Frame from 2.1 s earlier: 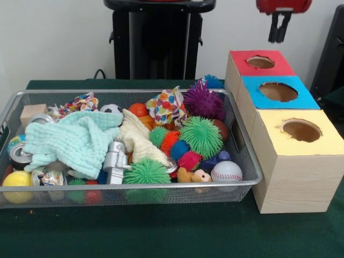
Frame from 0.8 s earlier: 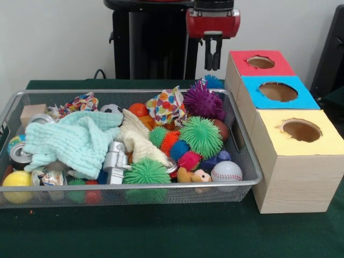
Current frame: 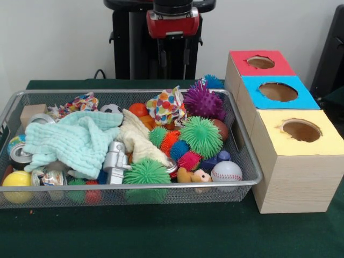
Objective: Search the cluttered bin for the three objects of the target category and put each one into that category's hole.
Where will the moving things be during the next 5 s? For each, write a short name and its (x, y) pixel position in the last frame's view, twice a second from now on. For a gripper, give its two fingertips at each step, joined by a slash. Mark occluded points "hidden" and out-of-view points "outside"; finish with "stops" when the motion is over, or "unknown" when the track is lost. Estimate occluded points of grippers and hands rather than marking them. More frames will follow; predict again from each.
gripper: (182, 65)/(164, 67) (176, 75)/(158, 79) (176, 87)/(158, 92) (165, 88)/(146, 95) (149, 94)/(130, 102) (138, 109)/(118, 119) (124, 133)/(103, 145) (92, 150)/(72, 161) (81, 152)/(60, 163) (85, 160)/(67, 171) (87, 169)/(87, 169)

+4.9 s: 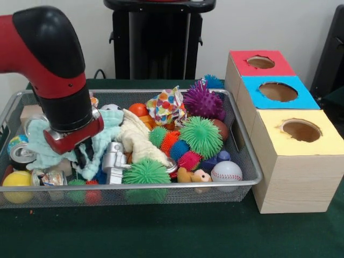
mint green cloth: (75, 142) (75, 140) (82, 127) (135, 96) (169, 85) (173, 91) stops
crushed silver can: (40, 127) (41, 127) (44, 127) (48, 128) (48, 128) (48, 128) (48, 128) (48, 128) (48, 128) (46, 130) (45, 131)
gripper: (89, 167)/(83, 171) (84, 166)/(84, 166) (94, 132)/(94, 132) (151, 80)/(151, 80) (195, 64)/(195, 64) (214, 63)/(201, 69) (207, 74)/(193, 80) (156, 88)/(139, 93) (100, 104)/(82, 108) (84, 130)/(66, 136) (98, 147)/(80, 154)

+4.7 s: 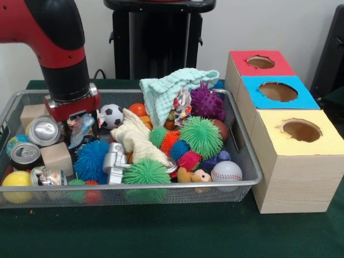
crushed clear plastic bottle: (81, 130) (73, 142) (67, 152) (64, 152) (61, 150) stops
crushed black can: (85, 144) (87, 144) (90, 145) (92, 142) (92, 137) stops
gripper: (90, 138)/(72, 144) (100, 151)/(83, 158) (94, 157)/(94, 157) (97, 152)/(97, 152) (111, 119)/(104, 122) (114, 110)/(95, 117) (109, 117)/(90, 124) (102, 141)/(83, 149) (95, 147)/(75, 154) (85, 155)/(64, 162) (73, 161)/(51, 168)

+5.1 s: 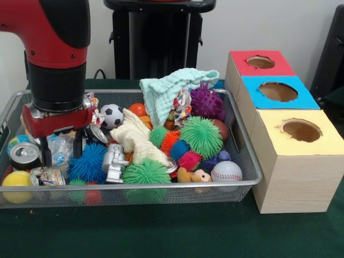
crushed clear plastic bottle: (60, 149) (58, 142) (54, 134) (49, 132) (49, 132) (51, 120) (49, 108) (43, 105) (38, 108) stops
crushed silver can: (44, 132) hidden hidden hidden hidden hidden (50, 123) (52, 130) stops
gripper: (71, 161)/(49, 168) (65, 160)/(45, 166) (61, 148)/(41, 155) (57, 144)/(37, 150) (56, 142)/(37, 148) (59, 134)/(40, 140) (55, 114)/(37, 120) (38, 109)/(38, 109) (37, 103)/(37, 103) (35, 97)/(35, 97) (43, 79)/(25, 83)

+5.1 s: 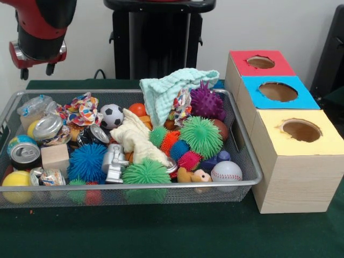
crushed clear plastic bottle: (37, 108) (37, 108) (37, 108) (37, 108) (37, 108) (43, 108) (58, 110) (69, 116) (76, 121) stops
crushed silver can: (52, 130) (52, 130) (52, 130) (52, 130) (52, 130) (54, 131) (59, 132) (66, 135) (72, 139) (74, 141) (76, 141)
crushed black can: (92, 137) (92, 137) (92, 137) (92, 137) (92, 137) (93, 136) (95, 136) (98, 136) (102, 135) (104, 134) (106, 133)
wooden cube: (55, 160) (55, 160) (55, 160) (55, 160) (55, 160) (55, 160) (55, 161) (55, 164) (55, 166) stops
crushed patterned can: (48, 180) (48, 180) (48, 180) (48, 180) (48, 180) (48, 180) (48, 180) (48, 180) (44, 179) (41, 178) (41, 178)
gripper: (43, 79)/(25, 83) (33, 80)/(15, 84) (30, 92)/(12, 95) (30, 92)/(12, 95) (30, 92)/(12, 95) (39, 95)/(22, 100) (68, 104)/(50, 109) (81, 106)/(64, 113) (87, 117)/(71, 124) (82, 125)/(72, 130) (82, 125)/(72, 129)

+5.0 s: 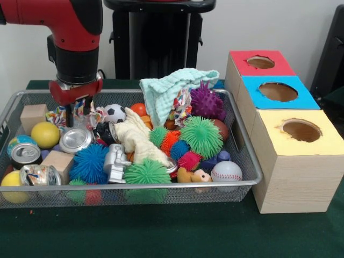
crushed clear plastic bottle: (78, 121) (77, 120) (77, 111) (85, 109) (82, 117) stops
gripper: (81, 124)/(71, 128) (80, 116)/(71, 119) (80, 101)/(72, 104) (94, 100)/(92, 101) (125, 81)/(125, 81) (178, 53)/(178, 53) (139, 80)/(139, 80) (121, 87)/(106, 91) stops

